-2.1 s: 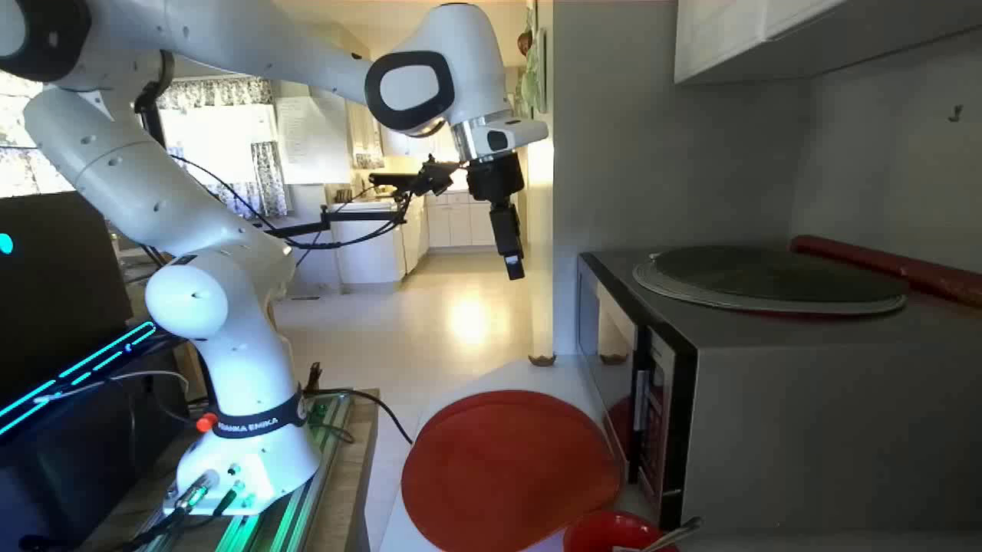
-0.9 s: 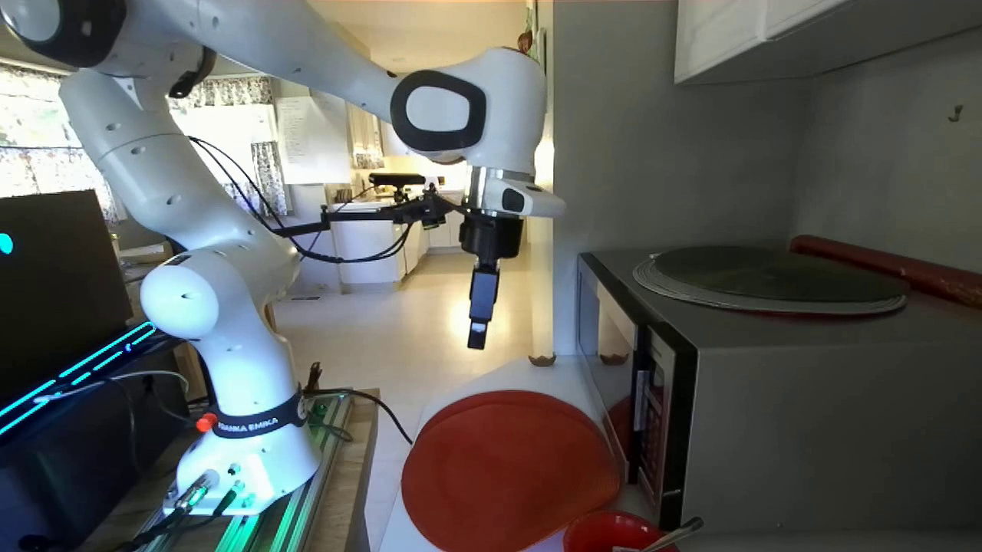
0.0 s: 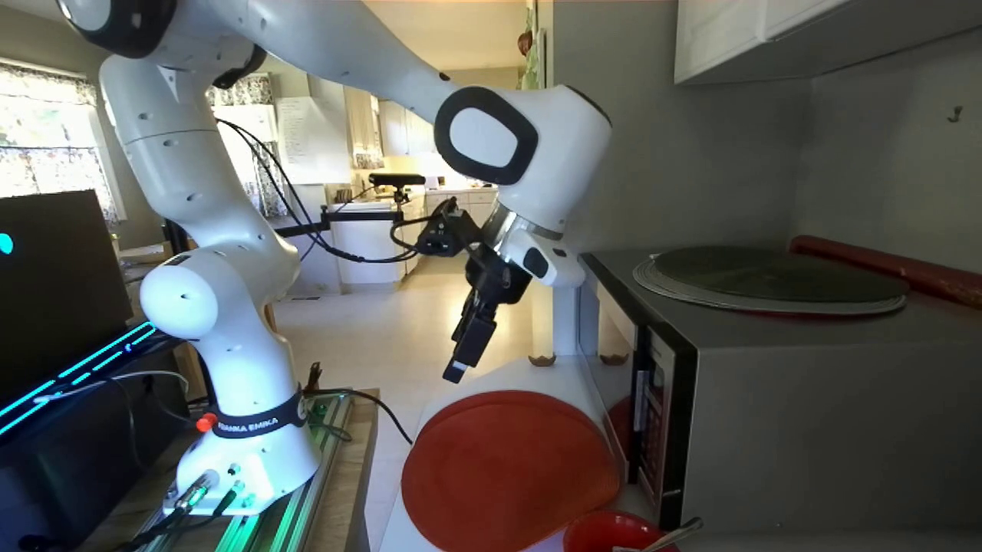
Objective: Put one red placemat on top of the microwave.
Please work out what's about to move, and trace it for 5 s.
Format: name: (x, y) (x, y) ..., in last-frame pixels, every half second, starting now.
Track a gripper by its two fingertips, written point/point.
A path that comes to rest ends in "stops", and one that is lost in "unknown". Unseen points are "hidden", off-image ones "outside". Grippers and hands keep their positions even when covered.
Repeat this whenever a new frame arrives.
gripper: (451, 379)/(458, 345) (477, 411)/(491, 363) (521, 465)/(531, 408) (531, 468)/(539, 410) (547, 499)/(542, 431) (545, 506)/(541, 437) (534, 548)/(532, 473) outside/(533, 477) (527, 550)/(527, 477) outside/(518, 484) (523, 547)/(518, 477)

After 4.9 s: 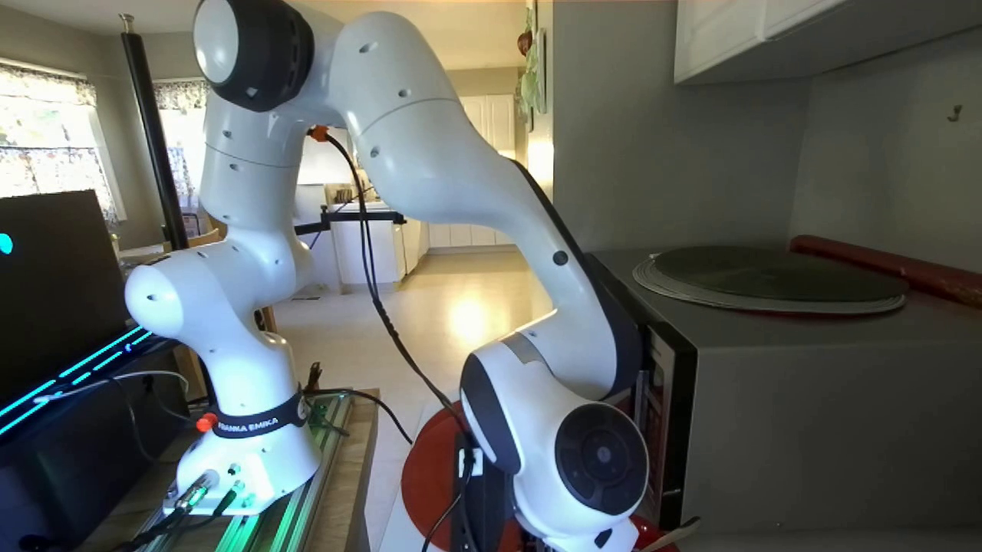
round red placemat: (511, 477) (511, 477) (511, 477) (511, 477) (511, 474) (508, 468) (495, 458) (466, 422) (477, 360) (488, 297) (495, 247)
round red placemat: (503, 457) (503, 457) (503, 457) (503, 457) (503, 457) (502, 457) (495, 459) (480, 462) stops
gripper: (521, 549)/(519, 478) (522, 550)/(512, 481) outside/(508, 485) outside/(504, 494) (509, 533)/(501, 503) (507, 512)/(506, 510) (486, 490)/(485, 488) (453, 434)/(452, 433) (456, 343)/(455, 342) (463, 268)/(462, 267) (465, 205)/(464, 204)

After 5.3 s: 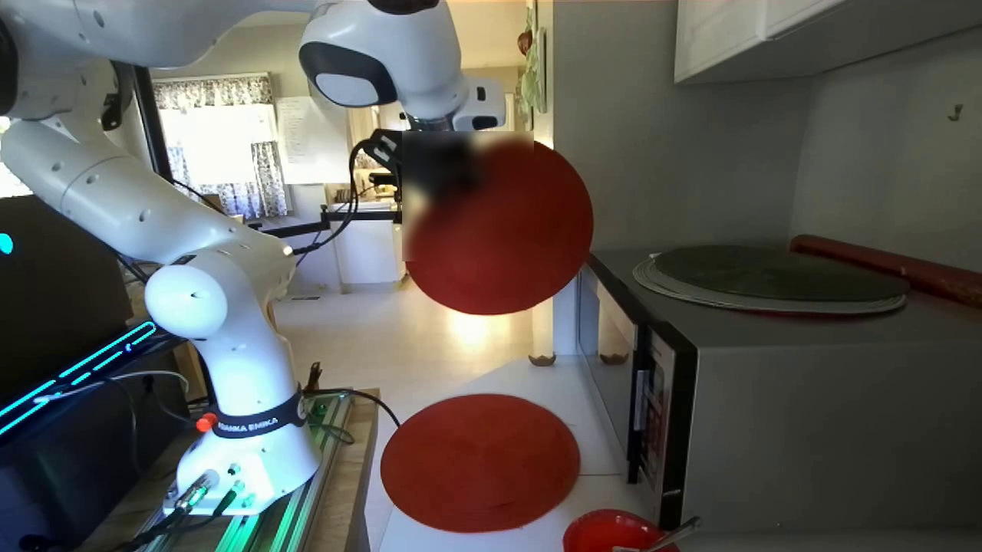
round red placemat: (497, 225) (510, 200) (523, 176) (552, 167) (593, 171) (634, 174) (672, 174) (709, 172) (754, 174) (783, 193) (803, 211)
gripper: (466, 195)/(465, 194) (466, 197)/(465, 196) (483, 146)/(482, 145) (537, 135)/(536, 134) (592, 144)/(590, 143) (605, 150)/(603, 150) (613, 157)/(611, 157) (648, 157)/(646, 157) (694, 154)/(693, 154) (723, 183)/(721, 182) (747, 199)/(745, 198)

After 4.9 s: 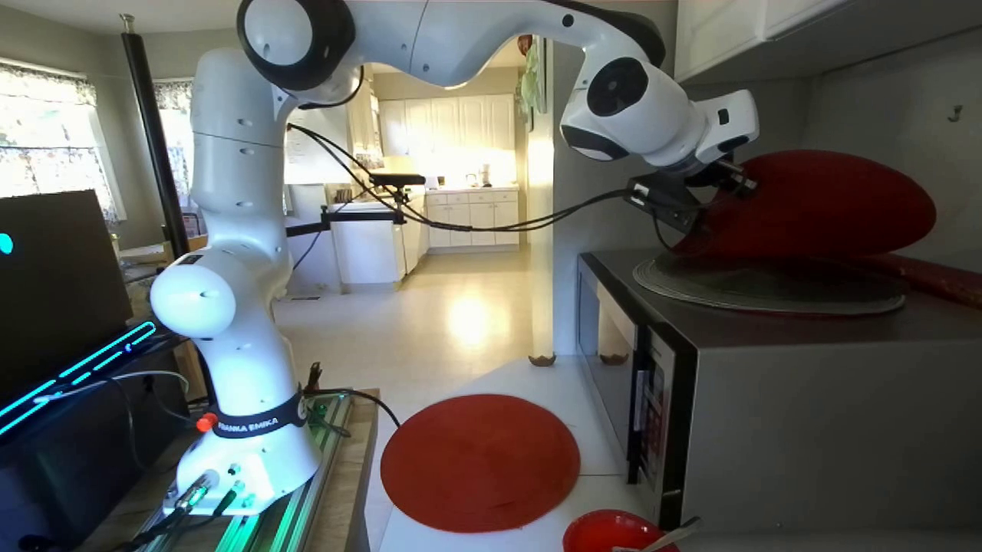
round red placemat: (802, 209) (803, 218) (787, 216) (776, 224) (775, 242) (776, 252) (778, 263) (778, 269) stops
gripper: (743, 195)/(741, 195) (742, 210)/(741, 209) (718, 217)/(717, 216) (707, 213)/(706, 212) (722, 218)/(700, 209) (739, 223)/(692, 211) (741, 217)/(689, 211) (753, 213)/(694, 213) (741, 211)/(678, 218) (665, 220)/(614, 225) (547, 227)/(531, 220)

